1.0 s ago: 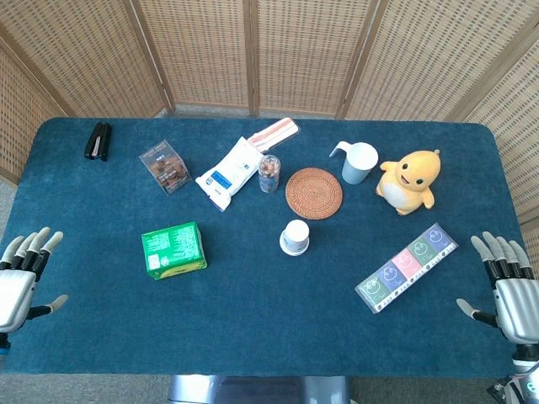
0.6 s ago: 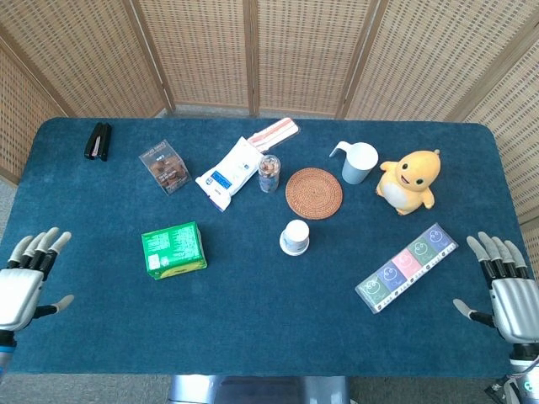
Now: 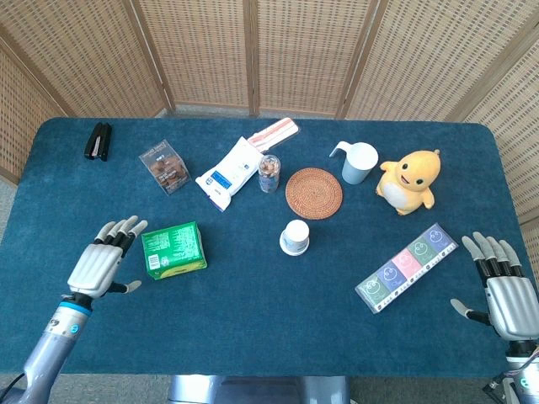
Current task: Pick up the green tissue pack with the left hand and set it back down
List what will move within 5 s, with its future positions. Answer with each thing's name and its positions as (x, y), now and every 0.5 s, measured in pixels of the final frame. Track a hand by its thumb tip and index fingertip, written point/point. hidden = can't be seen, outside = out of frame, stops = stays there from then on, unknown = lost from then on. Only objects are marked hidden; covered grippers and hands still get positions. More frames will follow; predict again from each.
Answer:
green tissue pack: (174, 250) (175, 249) (172, 250) (185, 283) (181, 276) (179, 264) (179, 264) (178, 266) (184, 274) (190, 281) (184, 259)
left robot hand: (139, 283)/(145, 222) (159, 273)/(167, 221) (157, 270)/(163, 233) (167, 294)/(178, 260) (163, 283)/(172, 253) (159, 264)/(166, 204) (152, 293)/(168, 231) (160, 290)/(173, 250) (165, 295)/(178, 257) (170, 297)/(181, 260) (162, 270)/(174, 211)

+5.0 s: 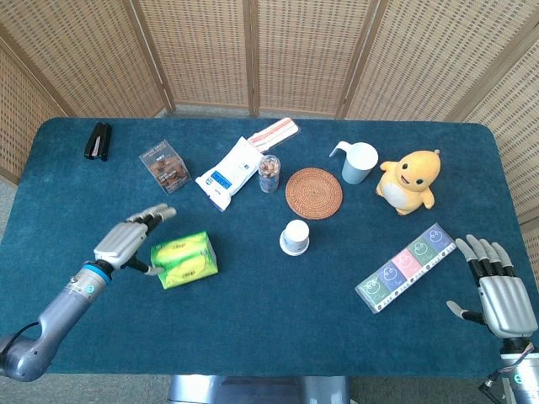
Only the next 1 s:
green tissue pack: (184, 259) (183, 245) (182, 239)
left robot hand: (162, 270)/(174, 211) (136, 259)/(144, 197) (86, 269)/(82, 206)

